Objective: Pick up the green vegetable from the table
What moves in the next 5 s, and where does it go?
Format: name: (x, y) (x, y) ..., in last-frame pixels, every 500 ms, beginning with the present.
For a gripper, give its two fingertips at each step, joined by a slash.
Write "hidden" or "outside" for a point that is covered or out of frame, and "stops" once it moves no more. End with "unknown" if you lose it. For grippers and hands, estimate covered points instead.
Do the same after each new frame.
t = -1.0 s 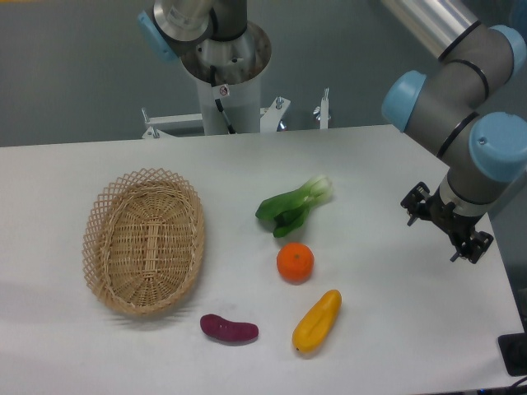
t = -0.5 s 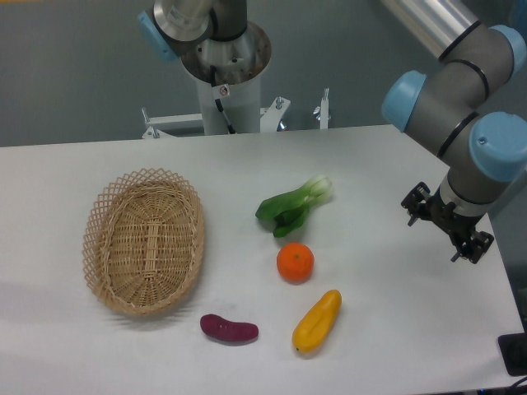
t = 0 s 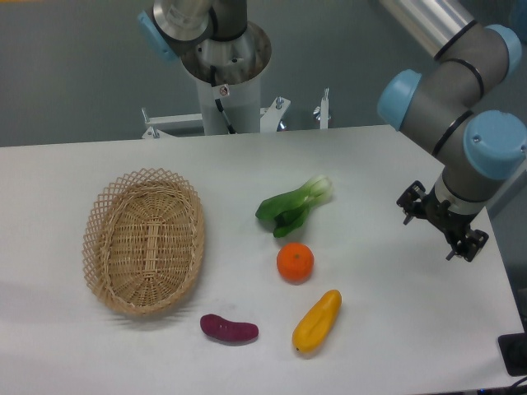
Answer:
green bok choy: (293, 205) (293, 205) (293, 205) (293, 205) (293, 205) (294, 204) (304, 205) (333, 211) (373, 228) (397, 247) (401, 250)
gripper: (451, 255)/(412, 223) (389, 230)/(356, 198) (339, 214)/(313, 182) (322, 209)/(297, 177) (316, 210)/(292, 179) (310, 209)/(294, 188) (316, 206)/(309, 199) (347, 205)/(339, 196) (390, 223)/(380, 215) (415, 243)/(405, 235) (414, 243)/(407, 238)

